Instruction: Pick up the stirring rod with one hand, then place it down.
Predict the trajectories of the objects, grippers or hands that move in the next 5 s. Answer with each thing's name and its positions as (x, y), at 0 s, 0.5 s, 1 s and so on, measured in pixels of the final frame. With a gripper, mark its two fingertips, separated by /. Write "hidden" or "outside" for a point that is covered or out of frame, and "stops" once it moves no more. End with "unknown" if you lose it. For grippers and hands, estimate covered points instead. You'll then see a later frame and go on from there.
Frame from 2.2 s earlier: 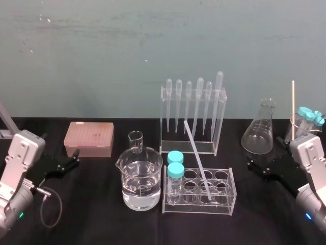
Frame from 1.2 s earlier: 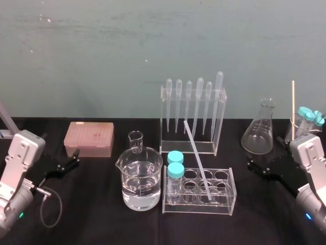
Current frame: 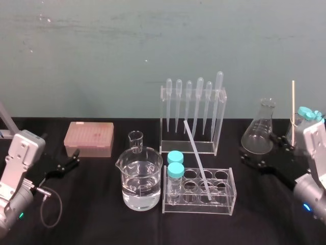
translucent white stirring rod: (198, 160) (198, 160) (198, 160) (198, 160) (198, 160) (198, 160) (198, 157) (210, 140) (219, 125) (227, 110) (233, 98)
robot's right gripper: (241, 148)/(268, 135) (195, 143)/(217, 130) (172, 142)/(193, 129) (172, 142)/(193, 130) (174, 140)/(190, 131) (180, 137)/(186, 134) (183, 133)/(186, 132) (198, 116)/(200, 115) (220, 69)/(222, 67) (224, 69)/(227, 67) (224, 70)/(227, 69)

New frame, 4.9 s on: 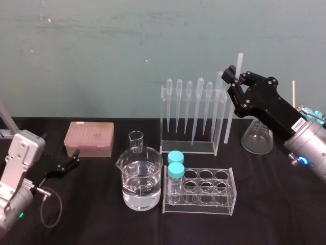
translucent white stirring rod: (233, 98) (233, 99) (233, 99) (231, 105) (230, 110) (225, 119) (214, 131) (206, 140) (204, 147) (203, 157) (202, 159)
robot's right gripper: (224, 70)/(227, 69) (224, 71)/(226, 70) (224, 71)/(226, 70) (223, 72)/(226, 70) (223, 74)/(225, 73) (216, 102)/(218, 100) (203, 108)/(205, 106) (196, 116)/(198, 115) (191, 123)/(193, 121) (191, 134)/(193, 132) (191, 136)/(193, 134)

